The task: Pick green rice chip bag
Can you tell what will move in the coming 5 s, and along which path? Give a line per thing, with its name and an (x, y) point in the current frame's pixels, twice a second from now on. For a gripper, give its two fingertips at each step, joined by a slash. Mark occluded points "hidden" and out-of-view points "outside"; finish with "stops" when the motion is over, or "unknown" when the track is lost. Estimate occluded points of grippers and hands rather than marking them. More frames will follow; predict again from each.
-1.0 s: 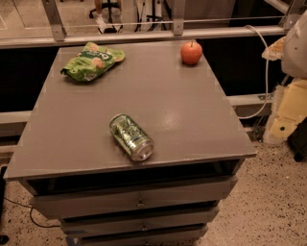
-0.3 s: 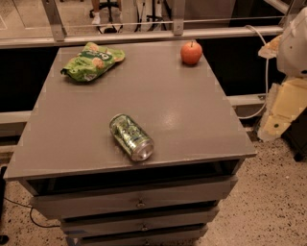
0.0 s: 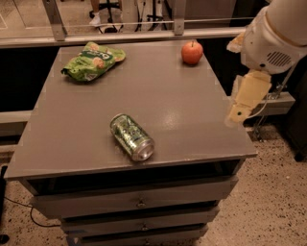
robot gripper: (232, 123)/(228, 47) (182, 103)/(182, 36) (155, 91)/(160, 30) (140, 86)/(150, 28) (110, 76)/(125, 25) (90, 77)/(106, 31) (77, 78)/(94, 37) (76, 82)/(92, 44) (77, 82)/(89, 49) (76, 80)/(84, 58) (76, 78)/(81, 65)

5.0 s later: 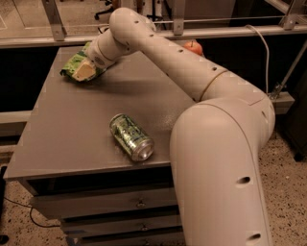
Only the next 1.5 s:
green rice chip bag: (90, 62) (91, 60) (99, 50) (106, 42)
robot gripper: (76, 78)/(81, 65) (79, 73)/(83, 63) (92, 51)/(96, 43) (103, 35)/(106, 27)

